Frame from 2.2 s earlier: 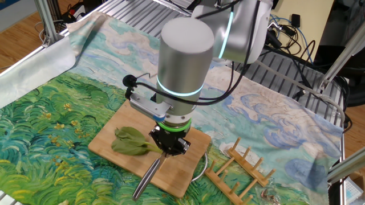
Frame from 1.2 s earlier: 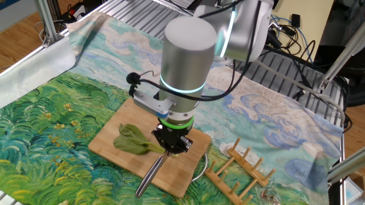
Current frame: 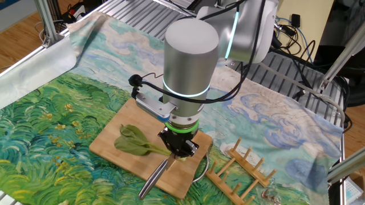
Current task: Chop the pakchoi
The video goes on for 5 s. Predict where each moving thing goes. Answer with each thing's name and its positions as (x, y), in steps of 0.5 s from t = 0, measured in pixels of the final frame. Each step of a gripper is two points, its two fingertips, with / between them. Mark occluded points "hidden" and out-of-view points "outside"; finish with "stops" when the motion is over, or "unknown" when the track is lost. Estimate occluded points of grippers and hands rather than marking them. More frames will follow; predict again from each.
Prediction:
steel kitchen knife: (169, 161) (167, 156) (161, 155) (157, 155) (157, 155) (157, 159) (157, 160) stops
gripper: (177, 157)/(177, 156) (176, 151)/(176, 151) (170, 150)/(169, 150) (165, 149)/(165, 149) (165, 149)/(165, 149) (165, 154)/(164, 154) (165, 154)/(164, 154) (165, 154)/(165, 154) (166, 155)/(166, 155) (167, 154)/(167, 154) (165, 158)/(165, 157)

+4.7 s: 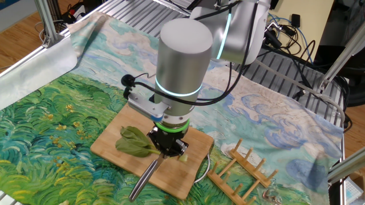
steel kitchen knife: (159, 162) (158, 162) (159, 160) (160, 161) (158, 157) (156, 156) (154, 156) stops
gripper: (165, 157)/(165, 157) (166, 155)/(166, 155) (168, 154)/(167, 154) (169, 154)/(169, 154) (168, 152)/(167, 152) (162, 150)/(162, 150) stops

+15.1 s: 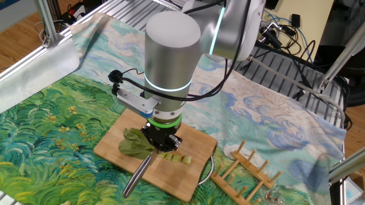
gripper: (160, 151)/(160, 151) (160, 151)/(160, 151) (160, 155)/(159, 155) (160, 155)/(160, 155) (161, 155)/(160, 155) (161, 156)/(160, 156) (159, 159)/(159, 159) (160, 156)/(160, 156) (160, 154)/(160, 154) (158, 152)/(157, 152) (154, 152)/(154, 151)

